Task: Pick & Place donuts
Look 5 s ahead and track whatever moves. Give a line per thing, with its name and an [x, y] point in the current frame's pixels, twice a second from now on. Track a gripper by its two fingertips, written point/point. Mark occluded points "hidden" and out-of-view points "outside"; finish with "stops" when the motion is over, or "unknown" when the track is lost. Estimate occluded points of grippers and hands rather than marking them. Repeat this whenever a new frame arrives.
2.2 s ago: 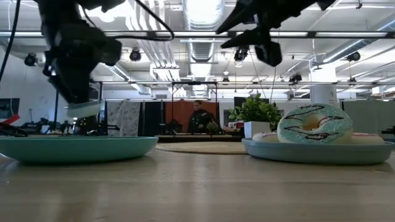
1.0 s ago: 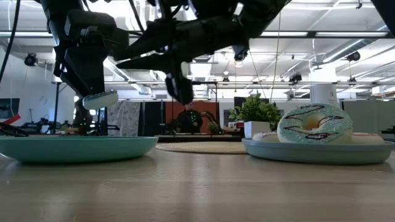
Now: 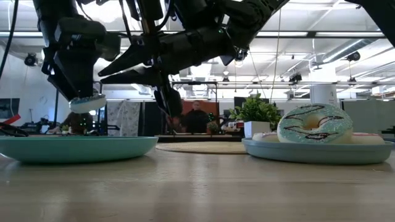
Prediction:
small blue frosted donut: [88, 104] [74, 126] hidden hidden hidden hidden hidden [125, 21] [131, 19] [142, 20] [152, 30]
robot's left gripper: [83, 109]/[90, 103] [90, 105]/[97, 95] [78, 106]/[82, 96] [36, 123]/[31, 119] [37, 144]/[34, 141] [50, 148]/[51, 147] [63, 134]/[63, 134] [112, 40]/[112, 40] [130, 26]/[130, 26] [142, 30]/[142, 30] [150, 30]/[150, 30]
robot's right gripper: [99, 77]/[100, 79] [107, 92]/[108, 94] [110, 78]/[111, 80] [126, 70]/[127, 71] [125, 67]/[126, 69] [126, 69]/[127, 71] [141, 55]/[142, 57] [150, 23]/[150, 24] [157, 14]/[155, 14] [159, 15]/[153, 11] [161, 18]/[156, 16]

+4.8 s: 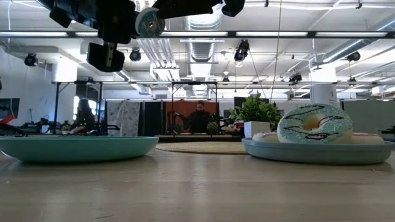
small blue frosted donut: [150, 23] [155, 39] [160, 55] [137, 80] [115, 111] [106, 136] hidden hidden hidden hidden hidden
robot's left gripper: [150, 31]/[150, 31] [151, 28]/[151, 28] [136, 63]/[142, 47] [108, 68]/[114, 56] [88, 74]/[94, 64] [85, 77]/[90, 69] [84, 78]/[89, 70] [62, 96]/[67, 89] [46, 109]/[58, 110] [46, 130]/[58, 134] [49, 138]/[58, 143]
robot's right gripper: [159, 16]/[154, 12] [159, 17]/[157, 16] [163, 31]/[163, 31] [143, 76]/[144, 77] [102, 100]/[103, 101] [114, 135]/[118, 138] [121, 133]/[133, 141] [148, 93]/[157, 98] [162, 87]/[169, 90] [162, 87]/[169, 90] [165, 90]/[171, 92]

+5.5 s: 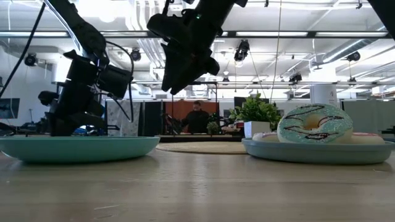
small pink drizzled donut: hidden hidden [131, 60] [140, 35] [152, 31] [156, 26] [160, 28] [170, 52] [136, 63] [110, 103] [103, 126]
robot's left gripper: [56, 145]/[58, 146] [105, 128]/[105, 128] [135, 44]/[135, 44] [140, 31]/[140, 31] [153, 28]/[153, 28] [155, 19]/[155, 19] [161, 25]/[161, 25] [148, 59]/[152, 44] [118, 14]/outside outside outside
robot's right gripper: [166, 91]/[172, 93] [177, 78]/[182, 80] [165, 21]/[168, 27] [163, 14]/[164, 23] [163, 17]/[163, 26] [164, 23]/[164, 28] [167, 27]/[167, 30] [176, 51]/[176, 51] [143, 61]/[143, 61] [119, 103]/[119, 103] [108, 123]/[108, 123]

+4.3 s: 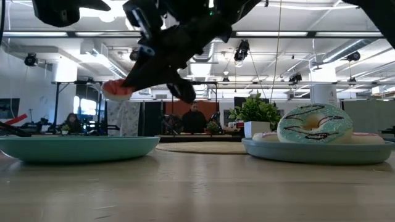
small pink drizzled donut: [118, 90] [99, 122] [109, 131] [112, 138] [114, 143] stops
robot's left gripper: [110, 4]/outside outside outside outside [85, 2]/outside [61, 60]/[69, 52] [42, 109]/[51, 110] [5, 129]/[11, 136] [0, 142]/[5, 150] [20, 145]/[27, 150] [70, 114]/[80, 116]
robot's right gripper: [124, 89]/[124, 89] [106, 119]/[106, 119] [115, 130]/[115, 130] [112, 128]/[122, 135] [121, 114]/[134, 121] [167, 89]/[175, 91] [203, 80]/[211, 83] [202, 70]/[211, 75] [202, 70]/[210, 75] [210, 82]/[217, 86] [209, 82]/[217, 86]

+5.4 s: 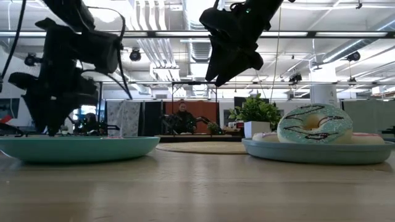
small red frosted donut: hidden hidden hidden hidden [139, 76] [165, 48] [177, 50] [182, 52] [190, 56] [161, 64] [134, 72]
robot's left gripper: [42, 130]/[51, 134] [35, 145]/[44, 149] [36, 148]/[43, 151] [75, 135]/[75, 135] [160, 40]/[160, 40] [166, 38]/[166, 38] [184, 45]/[184, 45] [185, 44]/[185, 44] [181, 60]/[185, 48] [140, 38]/[145, 27] [98, 51]/[102, 42]
robot's right gripper: [208, 81]/[216, 85] [208, 81]/[216, 85] [208, 81]/[216, 85] [207, 81]/[215, 85] [184, 50]/[188, 57] [176, 38]/[179, 47] [181, 43]/[182, 51] [184, 48]/[184, 53] [191, 56]/[191, 57] [183, 48]/[184, 50] [129, 72]/[130, 75]

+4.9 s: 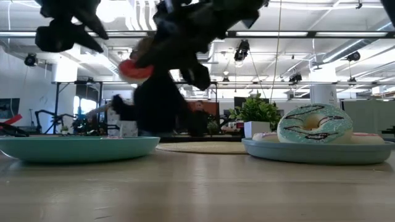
small red frosted donut: [136, 71] [126, 76] [116, 81] [118, 80] [115, 74] [116, 74] [115, 76] [101, 88] [73, 110] hidden hidden
robot's left gripper: [103, 47]/[108, 38] [70, 58]/[67, 49] [90, 59]/[84, 59] [102, 64]/[96, 68] [109, 68]/[104, 74] [112, 71]/[109, 76] [110, 75]/[110, 75] [101, 84]/[101, 84] [62, 117]/[61, 117] [69, 130]/[68, 131] [56, 131]/[49, 134]
robot's right gripper: [140, 67]/[141, 69] [112, 81]/[114, 84] [117, 78]/[118, 80] [119, 78]/[120, 80] [115, 70]/[116, 72] [114, 69]/[115, 71] [114, 71]/[116, 74] [110, 63]/[121, 82] [116, 49]/[129, 76] [116, 49]/[130, 76] [130, 32]/[144, 59]

